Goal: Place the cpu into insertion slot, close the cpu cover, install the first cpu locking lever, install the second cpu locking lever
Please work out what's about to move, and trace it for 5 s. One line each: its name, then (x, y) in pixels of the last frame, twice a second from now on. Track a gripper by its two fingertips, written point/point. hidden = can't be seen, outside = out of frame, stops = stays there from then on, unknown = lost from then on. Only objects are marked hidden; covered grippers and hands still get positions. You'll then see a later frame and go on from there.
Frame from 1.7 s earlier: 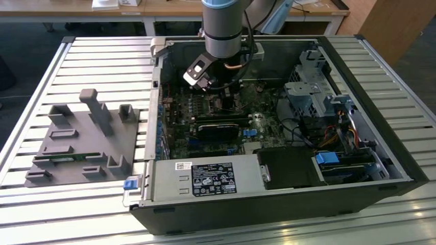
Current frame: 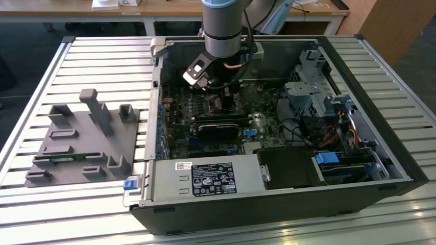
gripper: (225, 115)/(222, 102) (225, 115)/(223, 101) (225, 114)/(223, 100) (226, 113)/(224, 100) (226, 110)/(224, 102) (226, 108)/(225, 105) (225, 106)/(225, 106) (226, 106)/(226, 105) (226, 105)/(226, 105) (226, 104)/(226, 104) (226, 101)/(226, 101)

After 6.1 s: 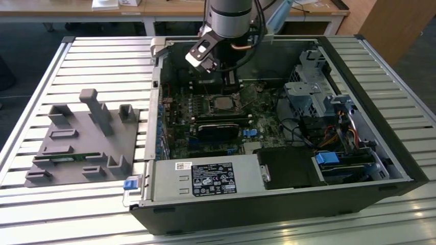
gripper: (226, 99)/(226, 99) (227, 100)/(227, 100) (229, 100)/(229, 100) (229, 99)/(229, 99) (229, 98)/(229, 98) (229, 98)/(229, 98) (232, 98)/(232, 98) (232, 97)/(232, 97) (232, 96)/(232, 96) (234, 96)/(234, 95) (239, 95)/(239, 95)

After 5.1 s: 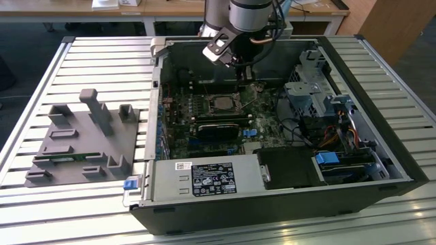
gripper: (240, 95)/(240, 95) (244, 95)/(244, 95) (250, 95)/(249, 94) (253, 94)/(253, 94) (255, 93)/(255, 93) (258, 92)/(258, 92) (260, 92)/(260, 92) stops

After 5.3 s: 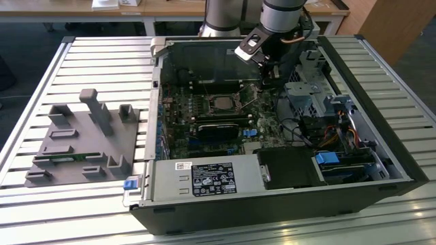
metal CPU socket cover: (247, 96) (247, 96) (246, 96) (245, 95) (243, 94) (239, 94) (235, 94) (230, 97) (224, 102) stops
gripper: (262, 93)/(262, 93) (262, 93)/(262, 93) (260, 93)/(260, 93) (258, 94)/(258, 93) (253, 94)/(253, 94) (249, 94)/(249, 94) (243, 95)/(243, 94) (239, 95)/(239, 95) (237, 96)/(237, 96) (235, 99)/(235, 99) (235, 100)/(234, 100)

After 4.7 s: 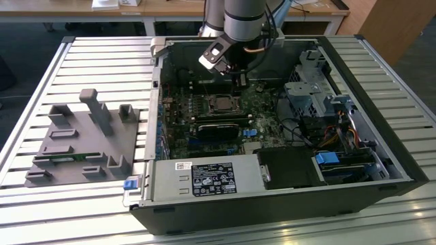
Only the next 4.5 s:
gripper: (235, 100)/(235, 99) (234, 101)/(234, 101) (231, 102)/(231, 102) (226, 103)/(226, 103) (223, 104)/(222, 103) (219, 105)/(219, 105) (218, 106)/(217, 106) stops

